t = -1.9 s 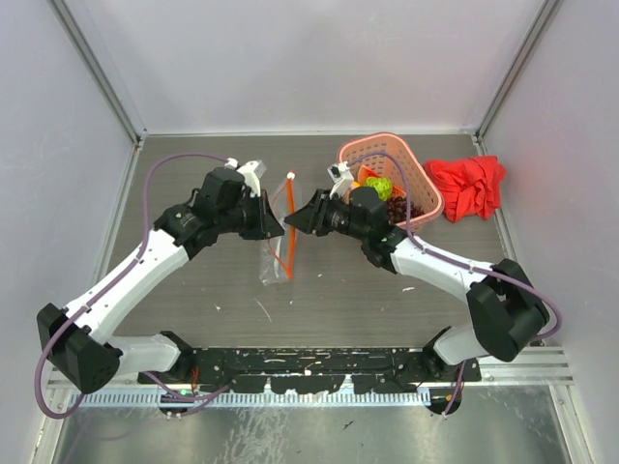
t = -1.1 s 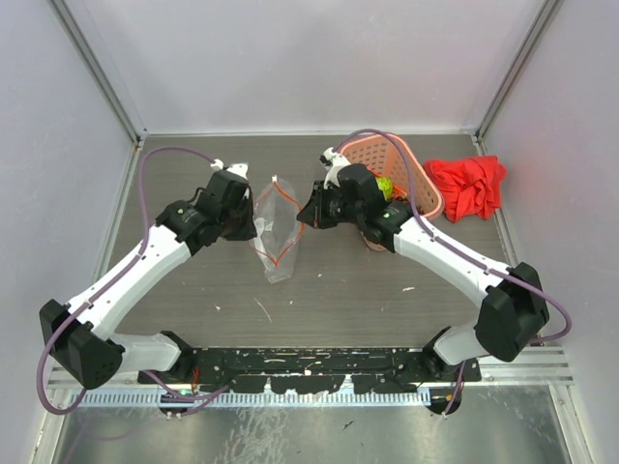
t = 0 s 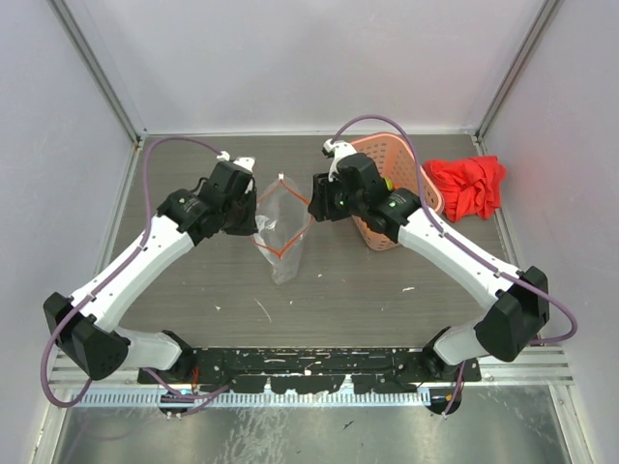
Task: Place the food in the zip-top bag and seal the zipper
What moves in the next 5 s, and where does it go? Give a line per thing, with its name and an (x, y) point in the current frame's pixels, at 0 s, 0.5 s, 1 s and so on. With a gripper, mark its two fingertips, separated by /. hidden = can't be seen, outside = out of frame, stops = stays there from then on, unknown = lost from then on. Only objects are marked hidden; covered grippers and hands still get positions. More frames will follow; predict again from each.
clear zip-top bag with orange zipper: (282, 227) (277, 227) (277, 227) (277, 227) (278, 227) (280, 228) (285, 229) (289, 229) (279, 238) (270, 244) (267, 242)
bumpy green fruit: (378, 189) (378, 189) (378, 189) (378, 190) (379, 187) (368, 175) (333, 176) (300, 197) (290, 216) (287, 231) (284, 243)
robot's left gripper: (253, 226)/(255, 226) (256, 226)/(257, 227) (257, 227)/(258, 227) (258, 227)/(259, 227) (259, 227)/(260, 228) (261, 228)/(262, 228) (269, 228)/(271, 228) (277, 227)/(278, 227) (275, 229)/(277, 229) (280, 229)/(281, 229) (286, 231)/(287, 231)
robot's right gripper: (311, 209)/(325, 205) (334, 186)/(360, 183) (364, 179)/(397, 180) (363, 187)/(394, 187) (367, 187)/(392, 186) (371, 169)/(397, 167) (325, 184)/(349, 172) (290, 202)/(308, 190) (284, 216)/(300, 209) (280, 242)/(296, 232) (274, 246)/(290, 234)

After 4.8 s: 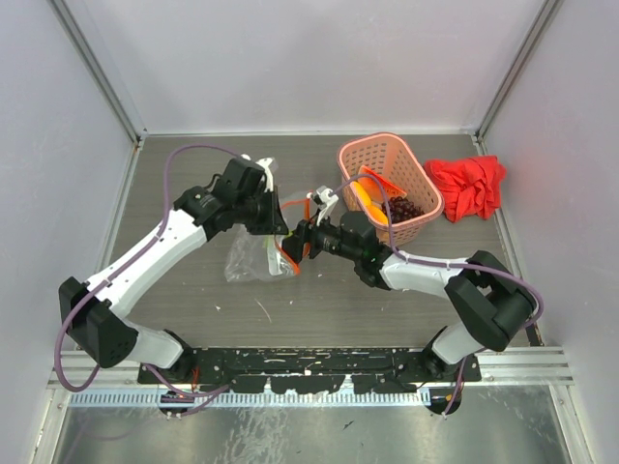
clear zip-top bag with orange zipper: (269, 242) (271, 235) (270, 225) (264, 219) stops
bumpy green fruit: (285, 242) (279, 243) (270, 236) (261, 233) (252, 232) (251, 233) (252, 232) (253, 231) (253, 232) stops
orange mango: (377, 214) (377, 214) hidden hidden (377, 214) (377, 214) (377, 214) (377, 214) (380, 211) (390, 207) (394, 206)
robot's left gripper: (286, 231)/(288, 231) (277, 227)/(278, 227) (262, 216)/(263, 217) (253, 217)/(255, 217) (241, 211)/(242, 212) stops
robot's right gripper: (275, 245)/(290, 234) (278, 246)/(298, 229) (287, 223)/(311, 202) (297, 210)/(325, 195) (321, 191)/(353, 182) (367, 188)/(393, 184) (367, 212)/(386, 208) (361, 223)/(382, 219) (364, 222)/(382, 219) (379, 201)/(401, 198) (385, 204)/(407, 201)

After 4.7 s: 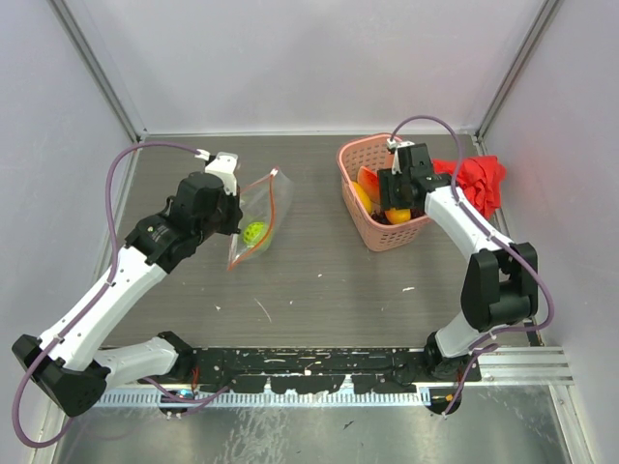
clear zip-top bag with orange zipper: (260, 217) (260, 217) (264, 218) (268, 218) (276, 217) (285, 212) (299, 214) (296, 216) (297, 233) (298, 235) (296, 227)
bumpy green fruit: (256, 235) (255, 236) (259, 239) (264, 244) (272, 246) (281, 244) (295, 247) (287, 247) (284, 263) (283, 265) (284, 256)
orange mango: (396, 206) (394, 206) (395, 199) (397, 191) (363, 190) (324, 189) (307, 199) (307, 212) (308, 216) (295, 240) (299, 233)
robot's left gripper: (239, 212)/(241, 213) (240, 213)/(242, 213) (240, 213)/(242, 213) (250, 214)/(251, 215) (267, 216)/(269, 216) (282, 212)/(283, 212) (288, 212)/(289, 212) (287, 212)/(289, 212) (296, 224)/(297, 224) (295, 225)/(297, 225) (285, 220)/(286, 220)
robot's right gripper: (385, 205)/(406, 202) (384, 205)/(405, 202) (381, 204)/(403, 200) (384, 183)/(407, 181) (350, 183)/(373, 180) (313, 181)/(333, 179) (296, 191)/(313, 192) (298, 205)/(314, 208) (297, 204)/(315, 208) (291, 205)/(317, 209) (292, 199)/(321, 197)

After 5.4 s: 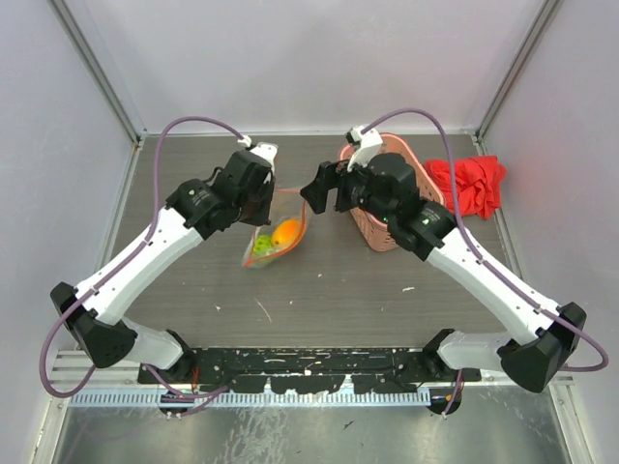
clear zip-top bag with orange zipper: (277, 227) (260, 227) (258, 228) (255, 229) (253, 229) (254, 228) (259, 228) (266, 228) (278, 222) (280, 221) (279, 228)
bumpy green fruit: (264, 247) (246, 247) (243, 249) (241, 252) (239, 253) (241, 252) (246, 253) (254, 258) (269, 254) (269, 251) (264, 257)
orange mango: (286, 233) (268, 232) (266, 234) (263, 235) (261, 237) (262, 235) (267, 235) (272, 236) (285, 230) (285, 227) (282, 234)
yellow mango: hidden (365, 197) (367, 198) (369, 199) (371, 200) (374, 192) (381, 181) (374, 185) (334, 202) (306, 214) (296, 217)
robot's left gripper: (266, 212)/(267, 212) (244, 213)/(245, 213) (237, 214)/(239, 215) (236, 213)/(238, 214) (236, 214)/(238, 214) (238, 213)/(239, 213) (242, 212)/(243, 213) (256, 213)/(258, 213) (271, 209)/(273, 209) (272, 206)/(274, 206) (275, 216)/(277, 216)
robot's right gripper: (304, 190)/(334, 181) (358, 176)/(390, 171) (370, 182)/(393, 178) (356, 196)/(375, 191) (353, 206)/(372, 201) (357, 200)/(377, 196) (370, 183)/(393, 183) (365, 182)/(389, 185) (316, 206)/(339, 206) (292, 214)/(313, 218) (280, 214)/(300, 223)

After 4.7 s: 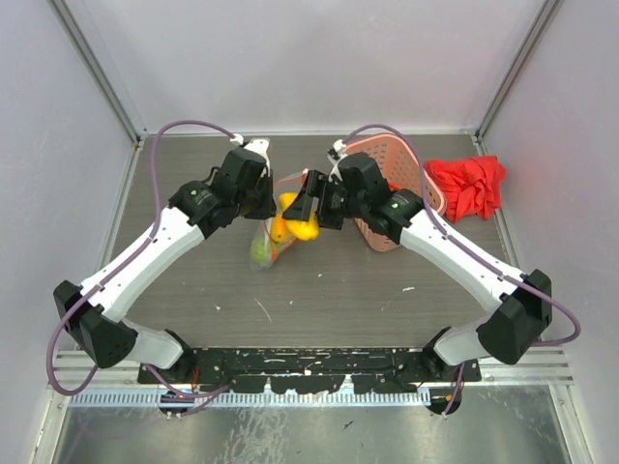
clear zip-top bag with orange zipper: (278, 222) (281, 233) (287, 246) (283, 248) (271, 240) (260, 232) (254, 240) (249, 245) stops
bumpy green fruit: (263, 251) (265, 261) (278, 281) (278, 284) (260, 273) (243, 263) (236, 268) (231, 271) stops
orange mango: (280, 228) (283, 238) (279, 253) (276, 256) (270, 248) (262, 241) (257, 249) stops
yellow mango: (299, 217) (294, 217) (289, 222) (275, 239) (270, 227) (265, 219) (262, 229) (260, 236) stops
robot's left gripper: (274, 207)/(275, 207) (276, 220)/(277, 221) (284, 230)/(286, 230) (282, 232)/(284, 232) (268, 228)/(270, 228) (249, 216)/(251, 216) (236, 217)/(238, 218) stops
robot's right gripper: (285, 216)/(306, 222) (279, 212)/(299, 223) (280, 211)/(299, 223) (277, 209)/(302, 224) (279, 209)/(307, 220) (297, 209)/(327, 208) (354, 185)/(389, 181) (374, 188)/(404, 176) (370, 188)/(392, 171) (365, 195)/(385, 178) (368, 187)/(376, 181)

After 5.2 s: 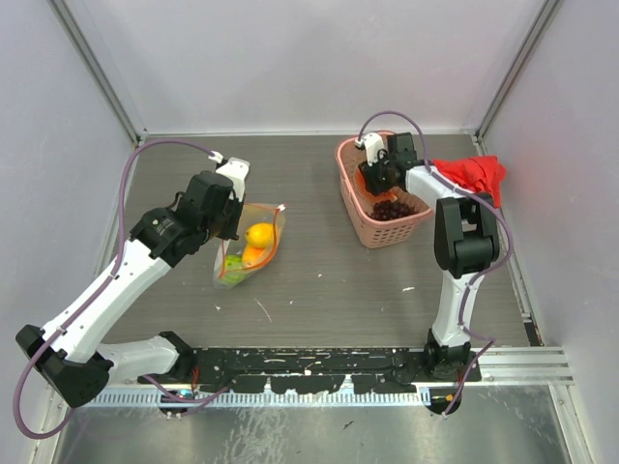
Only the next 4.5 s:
watermelon slice: (373, 185) (373, 182) (372, 184) (372, 187) (368, 184) (362, 181) (361, 185) (362, 190) (362, 190) (367, 172)
robot's right gripper: (367, 189)/(376, 182) (371, 177)/(378, 172) (369, 172)/(385, 165) (359, 185)/(382, 177) (358, 179)/(372, 175) (358, 175)/(370, 172) (350, 180)/(369, 175) (346, 183)/(367, 180) (348, 185)/(364, 183) (355, 157)/(373, 153)

